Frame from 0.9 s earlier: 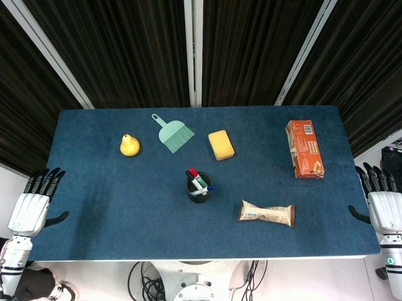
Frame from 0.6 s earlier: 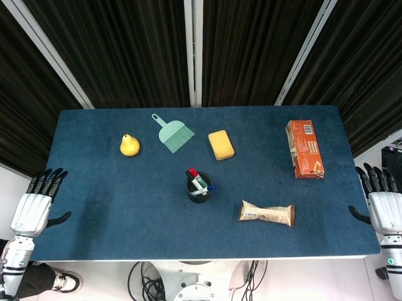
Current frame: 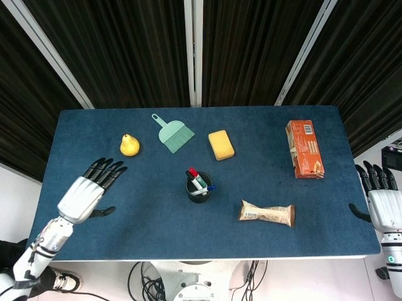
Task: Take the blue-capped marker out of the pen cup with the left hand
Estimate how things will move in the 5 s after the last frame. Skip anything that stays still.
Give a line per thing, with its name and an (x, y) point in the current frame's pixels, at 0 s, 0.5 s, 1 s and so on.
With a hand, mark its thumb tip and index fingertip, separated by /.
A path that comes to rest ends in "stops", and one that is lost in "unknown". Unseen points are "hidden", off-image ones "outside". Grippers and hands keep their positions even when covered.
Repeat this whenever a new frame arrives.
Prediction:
blue-capped marker: (203, 191) (203, 191) (203, 191) (203, 191) (203, 191) (203, 191) (203, 191) (202, 191) (201, 190) (192, 181) (163, 164)
left robot hand: (115, 208)/(127, 167) (178, 214)/(202, 181) (202, 199)/(219, 172) (205, 191)/(213, 175) (210, 190)/(216, 181) (212, 192)/(218, 183) (211, 192)/(216, 184) (209, 191)/(213, 184) (206, 190)/(210, 183) (193, 183)/(195, 175) (163, 167)/(163, 159)
right robot hand: (350, 204)/(356, 165) (356, 204)/(363, 164) (359, 204)/(367, 165) (360, 205)/(368, 165) (360, 205)/(368, 166) (362, 206)/(370, 166) (362, 205)/(371, 166) (362, 205)/(371, 166) (361, 205)/(369, 165) (357, 203)/(364, 164) (354, 204)/(361, 164)

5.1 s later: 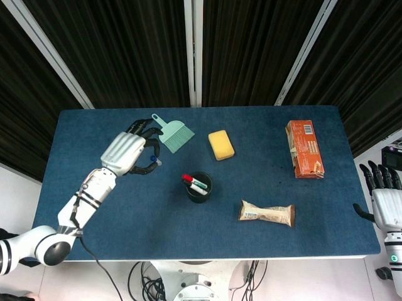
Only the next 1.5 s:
blue-capped marker: (156, 161) (144, 170) (146, 164) (148, 166)
left robot hand: (156, 164)/(156, 156) (144, 170)/(144, 163) (124, 166)/(125, 129) (73, 187)/(69, 150)

